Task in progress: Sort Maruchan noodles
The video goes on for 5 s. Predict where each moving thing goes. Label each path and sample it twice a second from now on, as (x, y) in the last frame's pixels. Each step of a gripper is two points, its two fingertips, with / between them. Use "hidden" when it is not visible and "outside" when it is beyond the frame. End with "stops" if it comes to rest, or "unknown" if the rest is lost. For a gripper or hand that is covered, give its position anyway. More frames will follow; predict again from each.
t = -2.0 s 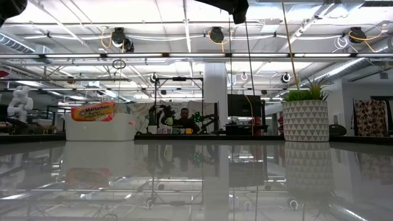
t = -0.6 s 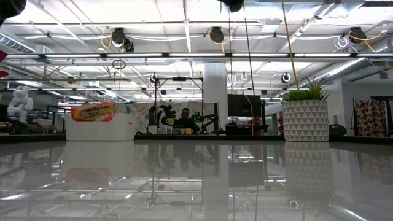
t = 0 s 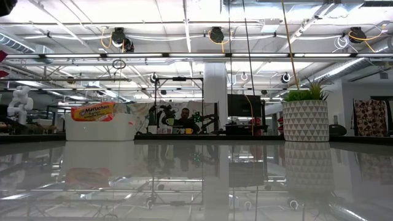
robot's left gripper: outside outside outside (99, 18)/(94, 14) (97, 53)/(93, 51) (97, 68)/(93, 66) (94, 69)/(90, 67) (92, 57)/(89, 55) (98, 61)/(95, 59) (96, 65)/(93, 63) (96, 67)/(93, 65)
robot's right gripper: outside outside outside (225, 23)/(225, 23) (276, 41)/(276, 41) (295, 59)/(295, 59) (297, 48)/(297, 48) (299, 43)/(299, 43) (293, 37)/(293, 37) (297, 41)/(297, 41) (305, 53)/(305, 53)

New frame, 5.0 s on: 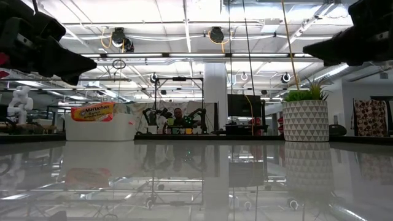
robot's left gripper: (96, 67)/(93, 65) (97, 67)/(94, 65) (99, 62)/(97, 60) (98, 61)/(95, 59) (98, 61)/(95, 59) (97, 64)/(95, 61) (97, 64)/(95, 62) (91, 63)/(87, 61) (89, 60)/(85, 57) (98, 54)/(95, 53) (99, 60)/(97, 59)
robot's right gripper: (305, 53)/(305, 53) (336, 32)/(336, 32) (332, 46)/(332, 46) (335, 44)/(335, 44) (319, 53)/(319, 53) (315, 58)/(315, 58) (310, 63)/(310, 63) (309, 59)/(309, 59) stops

